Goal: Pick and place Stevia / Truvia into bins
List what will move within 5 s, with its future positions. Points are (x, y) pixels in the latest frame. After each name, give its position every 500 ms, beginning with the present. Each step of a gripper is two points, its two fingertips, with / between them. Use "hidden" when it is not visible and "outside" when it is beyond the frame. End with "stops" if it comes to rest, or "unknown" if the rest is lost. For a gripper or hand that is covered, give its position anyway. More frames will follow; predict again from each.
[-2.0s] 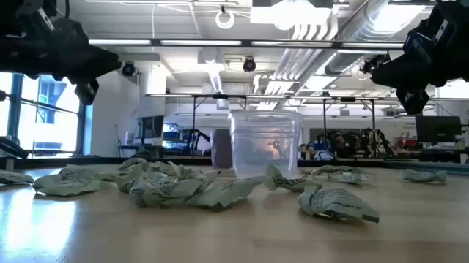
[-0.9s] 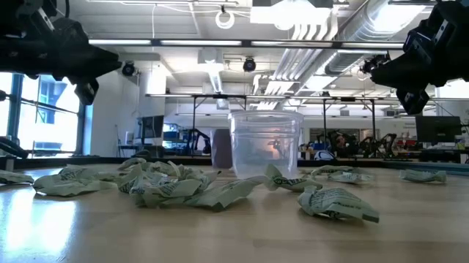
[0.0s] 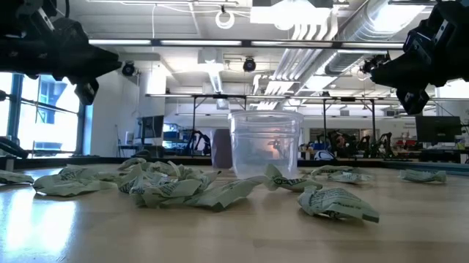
robot's right gripper: (373, 76)/(371, 80) (373, 76)/(371, 80) (373, 76)/(371, 80) (373, 76)/(371, 80) (373, 76)/(371, 80) (373, 76)/(371, 80) (373, 76)/(371, 80) (373, 76)/(371, 80) (373, 76)/(371, 80) (366, 75)/(366, 78) (368, 31)/(367, 36)

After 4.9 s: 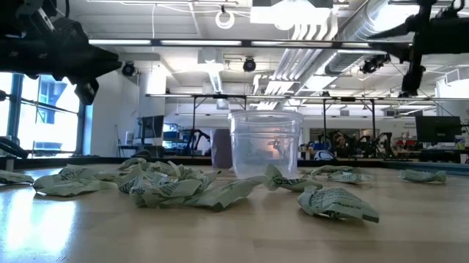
crumpled green sweetener packet: (423, 176) (423, 176) (423, 176) (423, 176) (423, 176) (423, 176) (423, 176) (424, 177) (380, 151) (289, 100) (264, 141)
robot's right gripper: (368, 37)/(367, 42) (353, 36)/(353, 43) (357, 70)/(364, 79) (408, 105)/(394, 107) (443, 163)/(422, 160) (425, 188)/(414, 183) (437, 193)/(422, 189) (425, 193)/(414, 189) (384, 173)/(384, 173) (269, 81)/(270, 82) (259, 97)/(264, 104)

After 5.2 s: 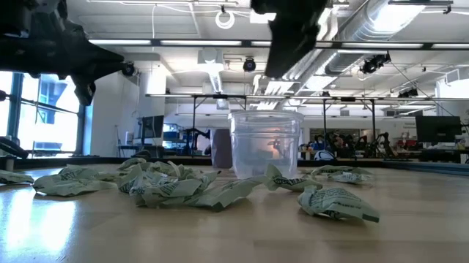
crumpled green sweetener packet: (132, 164) (132, 164) (132, 164) (132, 164) (132, 164) (131, 165) (126, 152) (118, 118) (223, 71) (259, 126) (265, 156)
robot's left gripper: (125, 67)/(123, 60) (128, 62)/(128, 54) (139, 81)/(142, 74) (147, 135)/(147, 135) (132, 155)/(129, 156) (136, 159)/(131, 162) (124, 168)/(123, 169) (125, 118)/(125, 118) (230, 72)/(230, 72) (264, 114)/(266, 110) (162, 107)/(161, 107)
robot's right gripper: (271, 75)/(276, 78) (354, 87)/(354, 88) (362, 128)/(357, 126) (353, 130)/(354, 128) (350, 129)/(353, 127) (349, 128)/(353, 126) (349, 128)/(353, 126) (352, 128)/(358, 129) (385, 117)/(385, 123) (397, 113)/(397, 121) (355, 113)/(356, 114)

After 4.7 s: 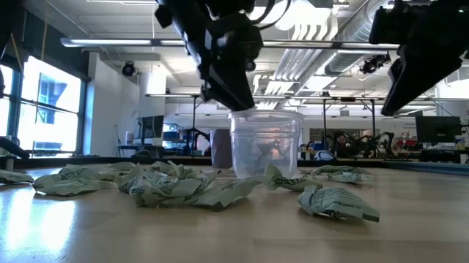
crumpled green sweetener packet: (122, 167) (122, 167) (122, 167) (144, 151) (223, 114) (269, 136) (274, 161) stops
crumpled green sweetener packet: (317, 172) (317, 172) (317, 172) (317, 172) (317, 172) (317, 172) (317, 172) (314, 171) (304, 130) (281, 103) (266, 137)
robot's left gripper: (245, 115)/(251, 106) (141, 132)/(139, 132) (128, 162)/(125, 163) (134, 169)/(134, 169) (250, 55)/(250, 54) (233, 97)/(245, 87) (128, 83)/(134, 79) (107, 116)/(112, 114) (120, 120)/(125, 116) (164, 126)/(167, 122) (180, 140)/(181, 141)
robot's right gripper: (387, 111)/(382, 115) (353, 118)/(350, 117) (349, 121)/(347, 120) (368, 130)/(371, 129) (406, 102)/(402, 107) (392, 92)/(386, 97) (329, 135)/(332, 135) (304, 169)/(311, 165) (330, 171)/(330, 171) (278, 105)/(278, 106) (279, 92)/(279, 102)

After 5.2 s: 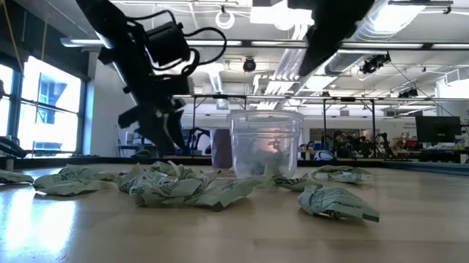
crumpled green sweetener packet: (191, 173) (191, 172) (193, 150) (252, 117) (265, 131) (267, 157) stops
crumpled green sweetener packet: (350, 178) (350, 178) (350, 178) (350, 178) (350, 178) (350, 178) (342, 143) (334, 108) (288, 103) (274, 143) (274, 143)
robot's left gripper: (185, 146)/(176, 154) (192, 172)/(184, 175) (194, 150)/(194, 150) (253, 102)/(253, 102) (211, 88)/(215, 82) (133, 115)/(132, 115) (123, 124)/(121, 127) (126, 136)/(125, 134) (140, 134)/(140, 129) (81, 140)/(79, 137) (95, 149)/(81, 151)
robot's right gripper: (303, 71)/(300, 78) (322, 74)/(325, 82) (332, 73)/(334, 78) (367, 55)/(362, 60) (401, 109)/(380, 110) (351, 135)/(351, 144) (343, 182)/(356, 184) (374, 166)/(375, 166) (269, 89)/(270, 90) (293, 95)/(295, 100) (341, 104)/(337, 106)

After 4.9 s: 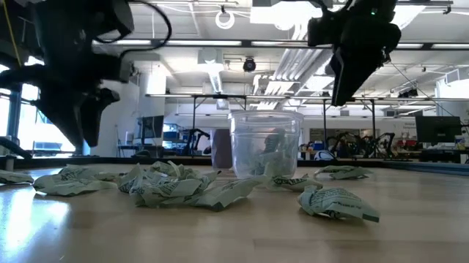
crumpled green sweetener packet: (81, 171) (81, 171) (81, 171) (81, 171) (127, 159) (220, 125) (273, 110) (267, 125) (260, 139) (256, 148) (256, 148)
crumpled green sweetener packet: (335, 172) (335, 172) (335, 172) (335, 172) (335, 172) (335, 172) (335, 172) (335, 172) (335, 172) (327, 155) (307, 114)
robot's left gripper: (96, 144)/(82, 145) (82, 158)/(91, 159) (79, 156)/(103, 154) (72, 175)/(96, 176) (131, 162)/(131, 162) (249, 90)/(249, 89) (247, 114)/(256, 108) (141, 96)/(150, 93) (75, 130)/(79, 131) (64, 143)/(65, 143) (65, 145)/(66, 145)
robot's right gripper: (339, 104)/(334, 106) (339, 105)/(339, 107) (336, 106)/(337, 104) (337, 107)/(338, 104) (349, 100)/(348, 95) (401, 98)/(400, 92) (400, 111)/(400, 109) (372, 132)/(360, 126) (337, 158)/(325, 154) (325, 174)/(320, 173) (329, 176)/(329, 176)

